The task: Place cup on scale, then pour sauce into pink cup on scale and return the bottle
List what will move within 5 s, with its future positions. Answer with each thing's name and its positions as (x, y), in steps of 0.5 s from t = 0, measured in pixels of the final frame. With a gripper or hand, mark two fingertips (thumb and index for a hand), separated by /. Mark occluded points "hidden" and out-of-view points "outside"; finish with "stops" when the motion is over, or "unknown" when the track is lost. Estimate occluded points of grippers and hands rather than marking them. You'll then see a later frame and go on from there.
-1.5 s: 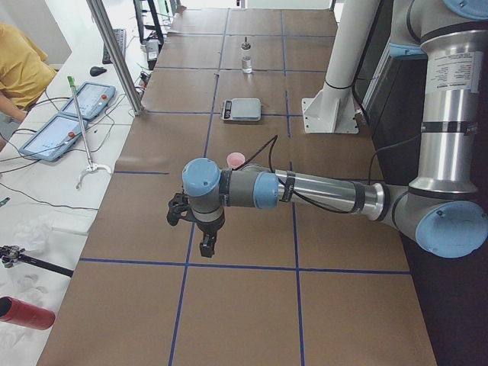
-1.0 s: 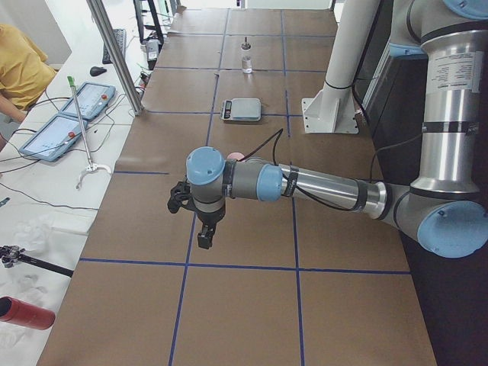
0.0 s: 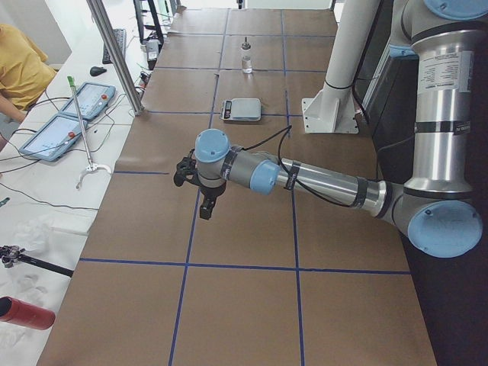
pink cup: hidden hidden (236, 164) (236, 164) (236, 164) (235, 164) (233, 153) (231, 136) (235, 124) (238, 113) (242, 101)
robot's left gripper: (208, 217)/(217, 194) (221, 180)/(224, 159) (233, 166)/(234, 147) (235, 170)/(235, 153) (238, 173)/(238, 157) (242, 175)/(242, 161) (242, 169)/(242, 168) (234, 142)/(234, 141) (242, 110)/(242, 110) (245, 103)/(245, 103) (247, 104)/(247, 103)

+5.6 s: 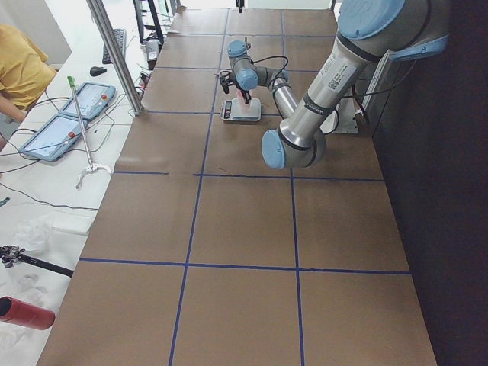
robot's left gripper: (249, 103)/(249, 103) (249, 104)/(248, 100) (247, 99)/(245, 91) (243, 96)/(240, 86) (242, 96)/(239, 86) (239, 98)/(237, 88) (228, 116)/(227, 106) (224, 127)/(225, 115) stops
robot's right gripper: (242, 12)/(239, 7) (242, 12)/(239, 7) (241, 12)/(238, 6) (240, 12)/(238, 7) (246, 22)/(245, 18) (256, 39)/(255, 34) (258, 48)/(258, 41) (256, 56)/(257, 47) (253, 60)/(253, 52) stops

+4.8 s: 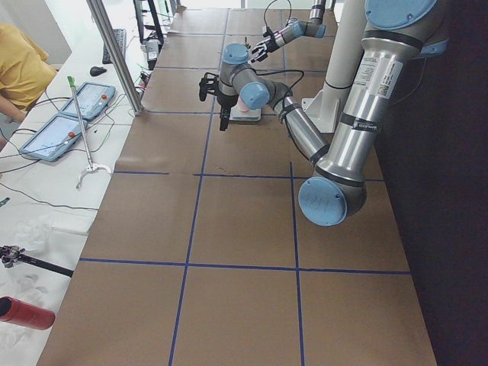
robot's right gripper: (252, 61)/(252, 53) (253, 62)/(252, 53) (253, 63)/(252, 54) (253, 64)/(252, 55) (252, 64)/(251, 55) (248, 64)/(247, 55) (245, 65)/(244, 56) (244, 65)/(242, 57) (241, 60)/(239, 53) (236, 60)/(235, 52) (234, 62)/(232, 52)

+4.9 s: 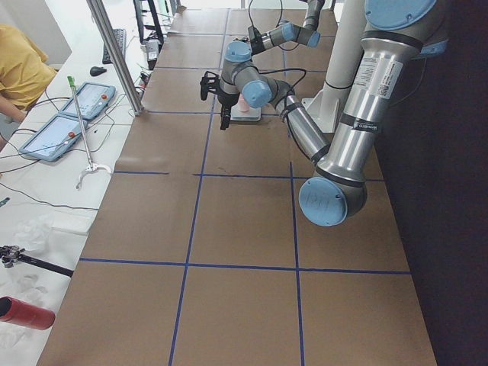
hand on the left: (27, 115)/(24, 122) (27, 115)/(24, 122) (27, 115)/(24, 122) (27, 115)/(24, 122) (27, 115)/(24, 122) (27, 115)/(24, 122) (27, 115)/(24, 122) (27, 115)/(24, 122) (22, 98)/(22, 102) (15, 73)/(18, 73) (9, 48)/(14, 44)
hand on the right: outside outside outside (48, 52)/(52, 55) (42, 57)/(45, 62) (35, 52)/(37, 57) (28, 43)/(29, 47) (21, 35)/(22, 38) (18, 32)/(18, 35) stops
robot's right gripper: (234, 62)/(232, 52) (236, 65)/(233, 55) (236, 67)/(232, 56) (235, 67)/(230, 55) (235, 67)/(230, 56) stops

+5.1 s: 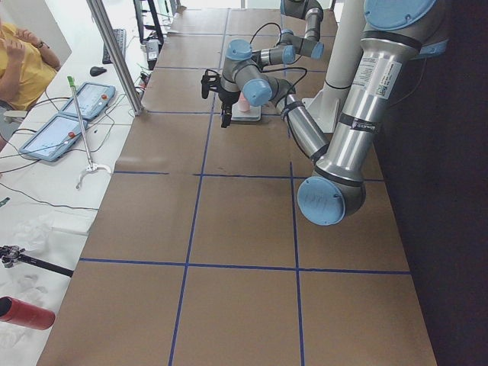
hand on the left: (8, 44)/(14, 40) (8, 43)/(14, 39) (8, 41)/(14, 38) (7, 44)/(13, 40) (6, 45)/(12, 41) (8, 55)/(12, 54) (15, 101)/(13, 108) (21, 111)/(17, 119) (25, 112)/(23, 118) stops
hand on the right: (17, 32)/(14, 36) (14, 34)/(11, 37) (12, 35)/(8, 38) (16, 34)/(13, 38) (16, 34)/(13, 37) (24, 35)/(23, 38) (63, 44)/(68, 44) outside outside outside outside
robot's right gripper: (232, 68)/(227, 58) (234, 71)/(231, 60) (236, 74)/(233, 62) (235, 69)/(234, 58) (234, 62)/(235, 54) (236, 59)/(237, 52) (235, 60)/(237, 54) stops

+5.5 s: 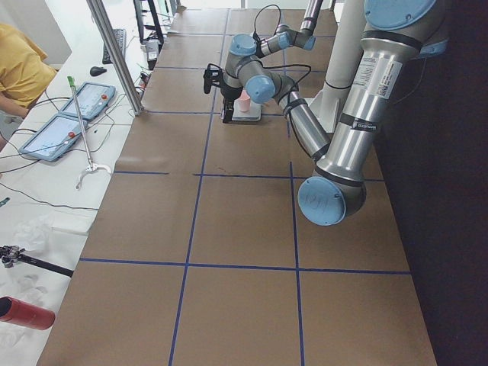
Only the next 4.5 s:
robot's left gripper: (226, 122)/(226, 105) (226, 122)/(227, 104) (228, 120)/(228, 102) (229, 119)/(229, 102) (228, 123)/(229, 106) (212, 143)/(218, 126) (192, 181)/(204, 163) (191, 217)/(203, 195) (211, 230)/(221, 206) (221, 237)/(228, 212)
robot's right gripper: (237, 65)/(240, 56) (239, 65)/(241, 56) (243, 63)/(245, 54) (253, 61)/(254, 53) (260, 49)/(260, 42) (258, 43)/(257, 36) (243, 27)/(242, 21) (225, 5)/outside (232, 0)/outside outside

